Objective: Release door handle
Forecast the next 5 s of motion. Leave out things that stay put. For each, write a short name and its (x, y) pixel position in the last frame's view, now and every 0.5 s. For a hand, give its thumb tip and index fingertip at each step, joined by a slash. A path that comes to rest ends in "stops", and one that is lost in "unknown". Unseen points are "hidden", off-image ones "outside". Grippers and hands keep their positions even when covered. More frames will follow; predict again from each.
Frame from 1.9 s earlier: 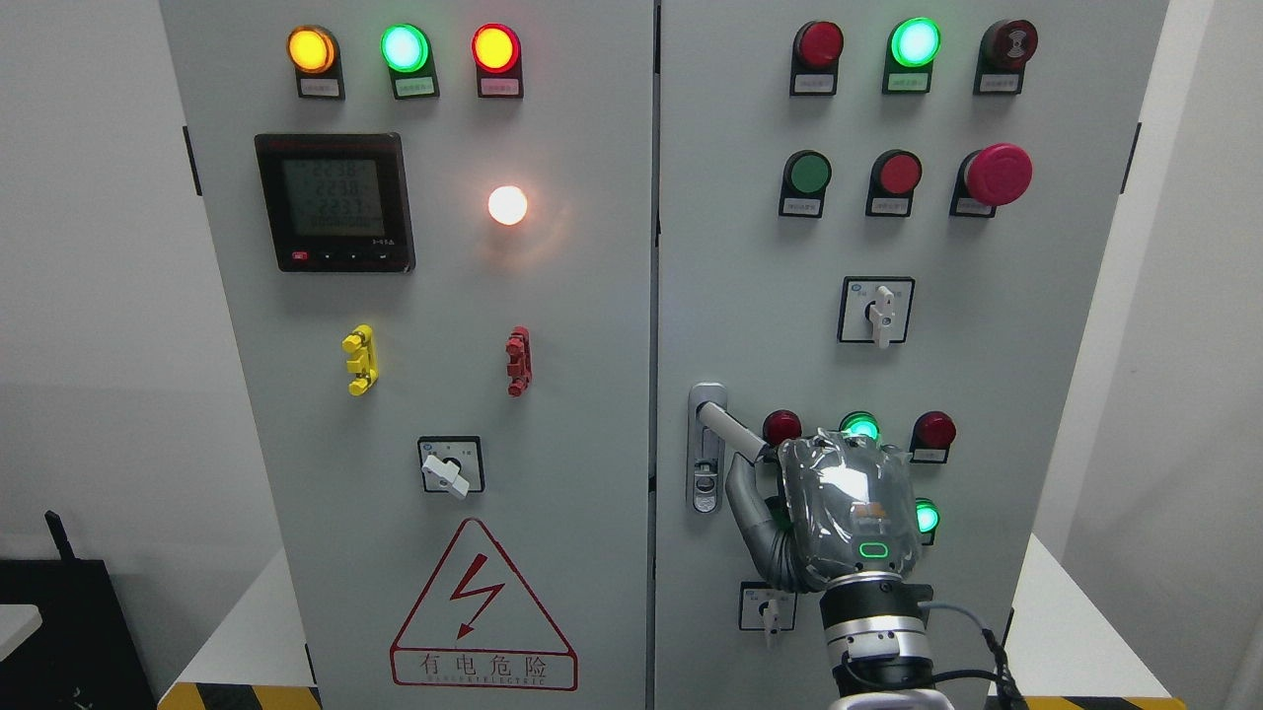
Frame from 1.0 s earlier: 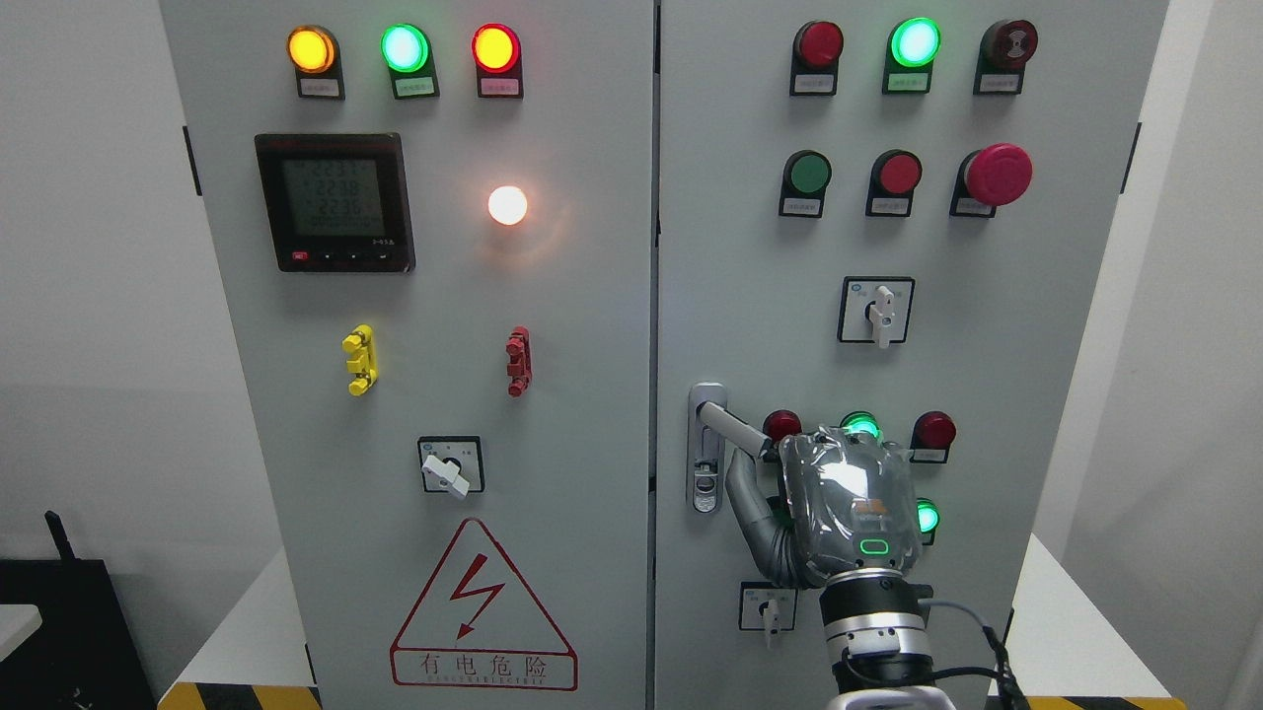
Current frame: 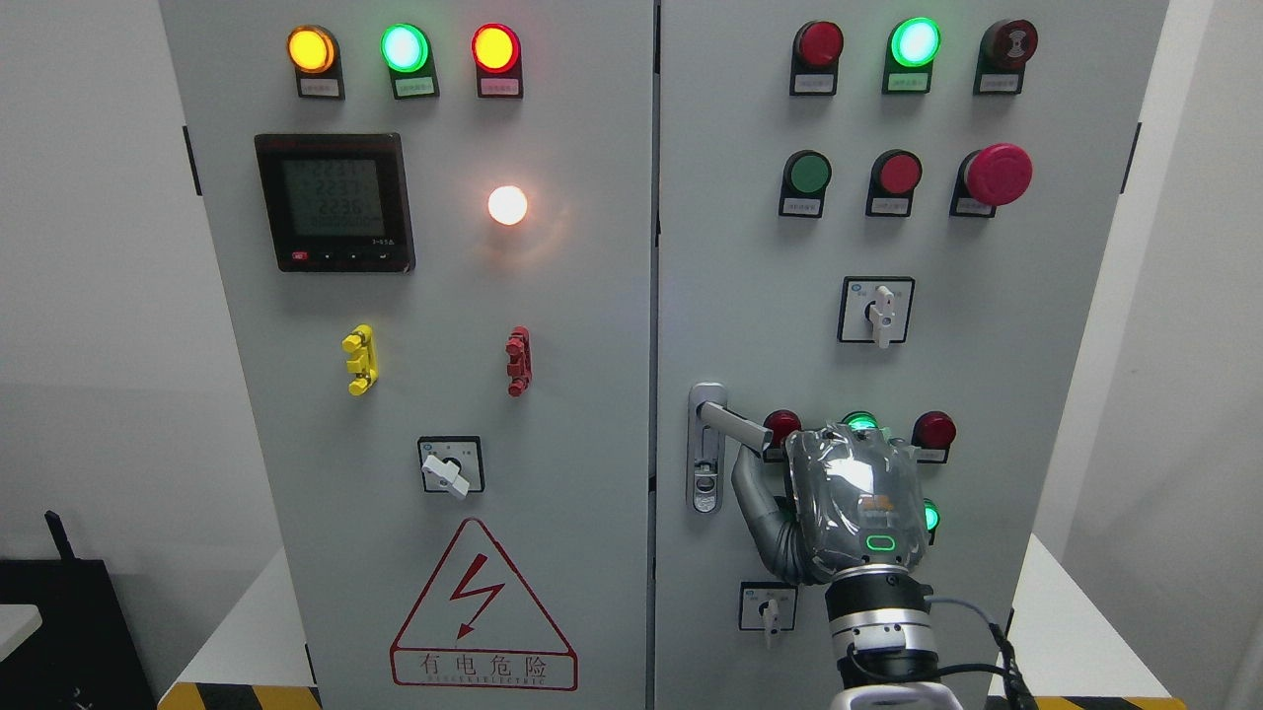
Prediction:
five-fingered robot hand: (746, 448)/(782, 444) (749, 446)/(784, 442) (750, 446)/(785, 442) (750, 446)/(785, 442) (756, 450)/(789, 446) (752, 452)/(785, 450) (749, 462)/(783, 466) (746, 474)/(782, 482) (751, 484)/(789, 497) (770, 480)/(813, 507) (764, 494)/(809, 517)

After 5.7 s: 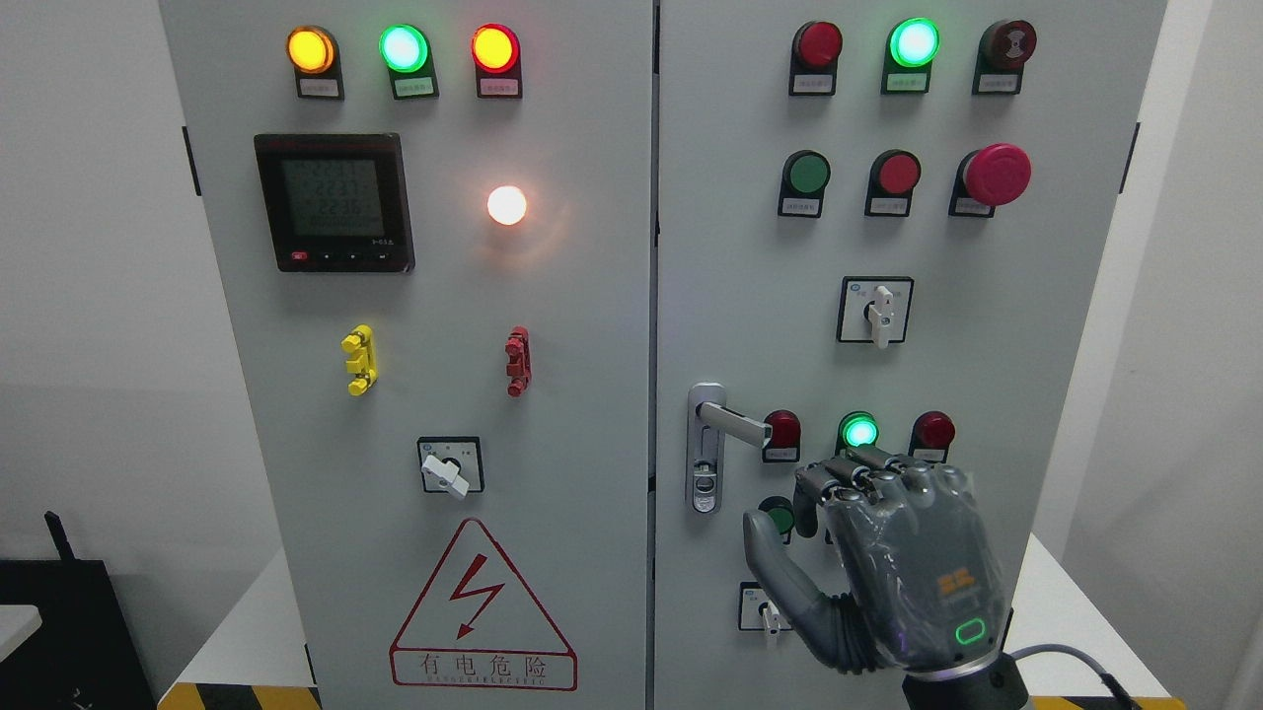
five-fingered robot hand: (754, 515)/(805, 531) (750, 498)/(791, 487) (734, 494)/(764, 452) (726, 486)/(751, 432) (738, 471)/(757, 418) (748, 450)/(763, 404) (755, 433)/(769, 396) (758, 441)/(775, 421) (758, 430)/(780, 412) (751, 422)/(770, 402) (744, 420)/(762, 398)

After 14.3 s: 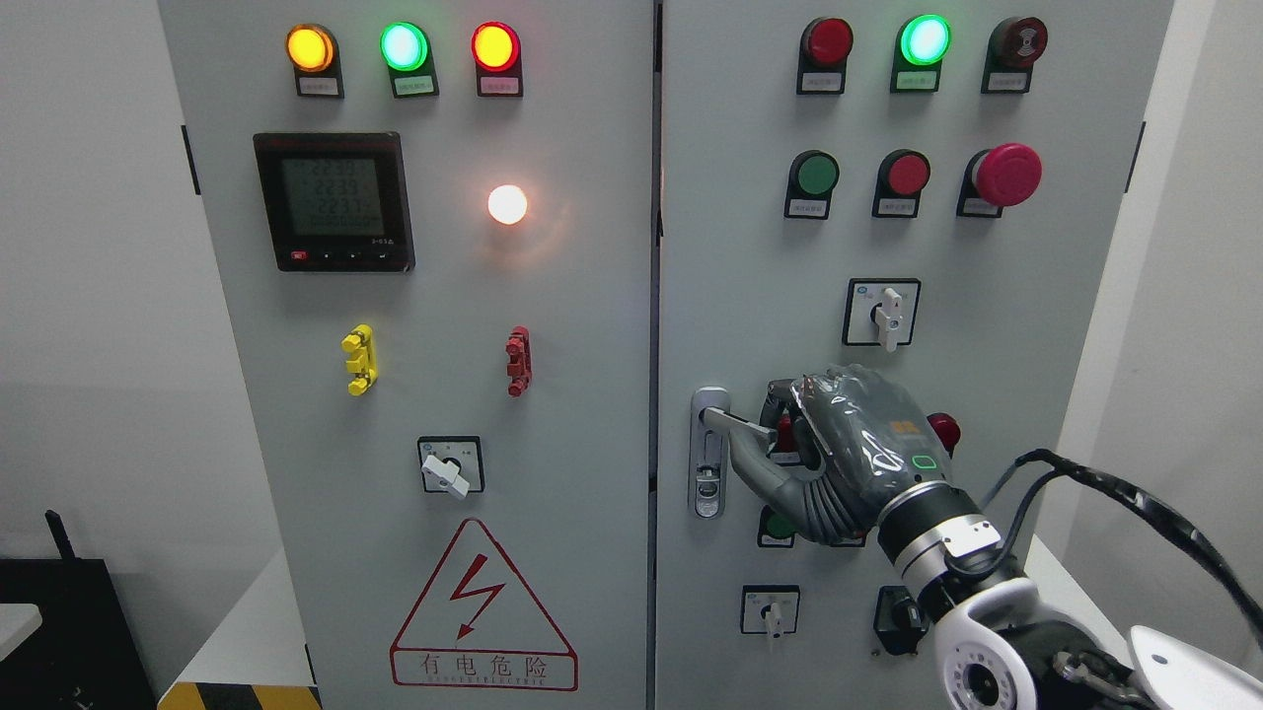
silver lever door handle: (740, 428) (740, 428) (748, 446) (748, 444) (748, 445) (749, 446) (752, 448) (758, 453) (766, 459) (780, 472) (804, 491)
grey cabinet door with push buttons: (886, 347) (886, 347) (888, 349) (888, 349) (888, 349) (888, 349) (889, 349) (892, 349) (896, 349) (902, 351) (912, 351)
five-fingered robot hand: (738, 432)/(762, 428) (736, 432)/(762, 430) (728, 428)/(762, 434) (728, 425)/(760, 432) (725, 415)/(758, 430) (723, 408)/(755, 426) (716, 400)/(747, 416) (707, 389)/(737, 401) (699, 377)/(728, 385) (707, 359)/(735, 365) (715, 332)/(744, 338)

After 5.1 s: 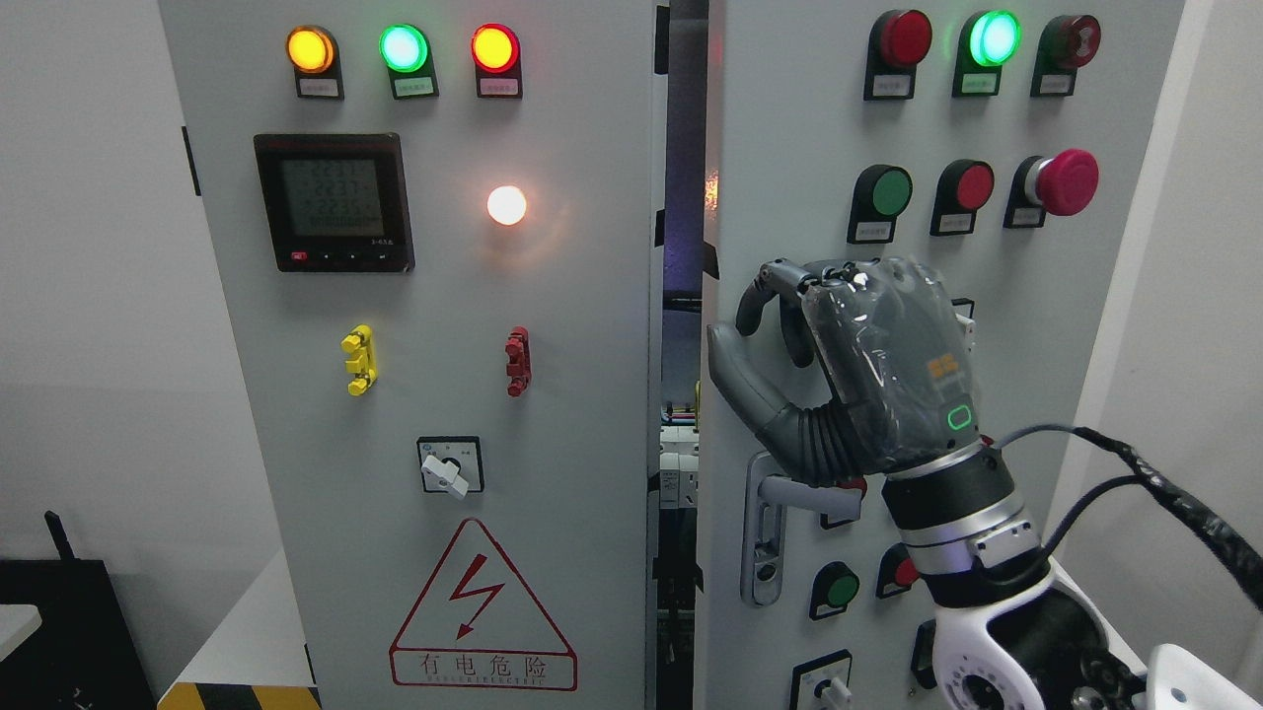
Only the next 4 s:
silver lever door handle: (809, 495) (858, 523) (912, 552) (922, 555) stops
grey cabinet door with push buttons: (914, 351) (933, 351) (957, 351) stops
five-fingered robot hand: (716, 325)/(746, 331) (739, 307)/(773, 321) (813, 274)/(850, 298) (961, 242)/(989, 275) outside outside outside outside outside

